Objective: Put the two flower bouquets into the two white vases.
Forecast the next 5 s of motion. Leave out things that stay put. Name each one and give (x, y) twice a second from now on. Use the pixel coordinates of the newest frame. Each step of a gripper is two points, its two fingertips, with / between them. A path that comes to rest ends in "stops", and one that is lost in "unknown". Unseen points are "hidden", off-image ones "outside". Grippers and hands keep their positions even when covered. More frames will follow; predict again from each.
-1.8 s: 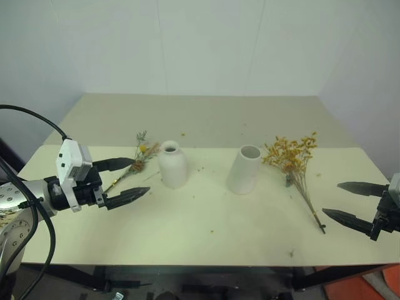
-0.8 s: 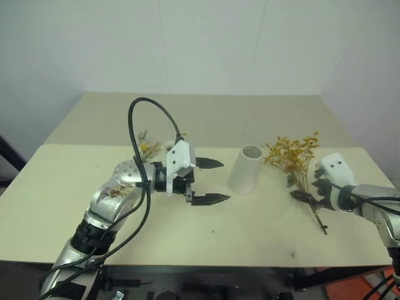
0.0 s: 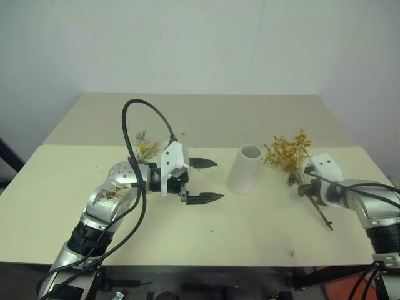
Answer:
yellow flower bouquet: (294, 167) (340, 100) (344, 52) (314, 58) (290, 81) (273, 107) (276, 128) (275, 133) (279, 133) (285, 132) (288, 133)
left gripper: (218, 164)/(224, 196) (210, 162)/(216, 192) (204, 160)/(211, 190) (201, 160)/(209, 189) (199, 158)/(208, 187) (198, 157)/(207, 186) (193, 151)/(204, 180) (139, 141)/(161, 162) (110, 153)/(130, 164) (117, 174)/(126, 178) (123, 174)/(131, 177)
right gripper: (306, 186)/(298, 191) (321, 128)/(316, 130) (306, 84)/(302, 84) (276, 99)/(271, 99) (266, 115)/(255, 118) (266, 128)/(247, 136) (280, 142)/(254, 156) (271, 167)/(255, 193) (253, 183)/(246, 214) (239, 189)/(234, 218) (246, 194)/(238, 222)

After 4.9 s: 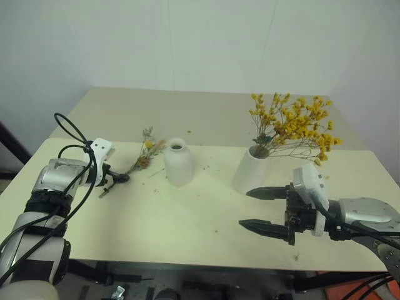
mixed bouquet with pine cone: (140, 161) (139, 161) (135, 152) (123, 98) (110, 39) (138, 55) (156, 62) (179, 84) (173, 101) (168, 115) (164, 129)
left gripper: (121, 174)/(129, 178) (129, 172)/(135, 175) (129, 162)/(132, 165) (122, 115)/(125, 117) (119, 61)/(123, 61) (147, 80)/(151, 81) (165, 88)/(169, 89) (181, 112)/(184, 113) (170, 119)/(179, 126) (153, 128)/(166, 141) (124, 146)/(139, 164)
right gripper: (246, 194)/(238, 222) (248, 194)/(239, 222) (248, 193)/(239, 220) (249, 190)/(239, 218) (248, 190)/(236, 217) (252, 193)/(238, 218) (253, 194)/(238, 219) (255, 194)/(239, 219) (254, 194)/(239, 220) (256, 194)/(241, 220) (263, 195)/(248, 220)

